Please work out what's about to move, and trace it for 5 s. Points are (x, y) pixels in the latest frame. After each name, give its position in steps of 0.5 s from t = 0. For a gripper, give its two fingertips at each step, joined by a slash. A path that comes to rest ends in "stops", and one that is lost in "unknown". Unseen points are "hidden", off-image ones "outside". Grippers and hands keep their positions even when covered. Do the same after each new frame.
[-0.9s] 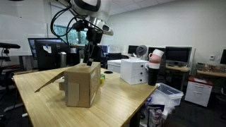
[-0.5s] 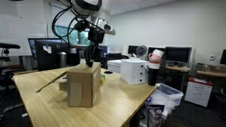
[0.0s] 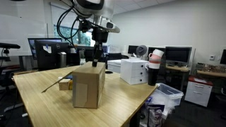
cardboard box: (89, 85) (91, 84) (93, 83) (94, 83) (92, 84) (88, 87) stops
gripper: (94, 67)/(94, 67) (99, 66)/(99, 66) (103, 66)/(103, 66) (108, 67)/(108, 67) (109, 78)/(109, 78) (107, 86)/(107, 86) (110, 64)/(111, 64) (107, 47)/(106, 47) (100, 47)/(94, 47) (95, 51)/(85, 50) (103, 47)/(89, 48)

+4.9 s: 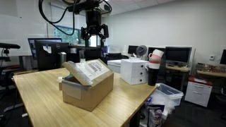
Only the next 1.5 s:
gripper: (101, 47)/(88, 48) (108, 41)/(94, 44) stops

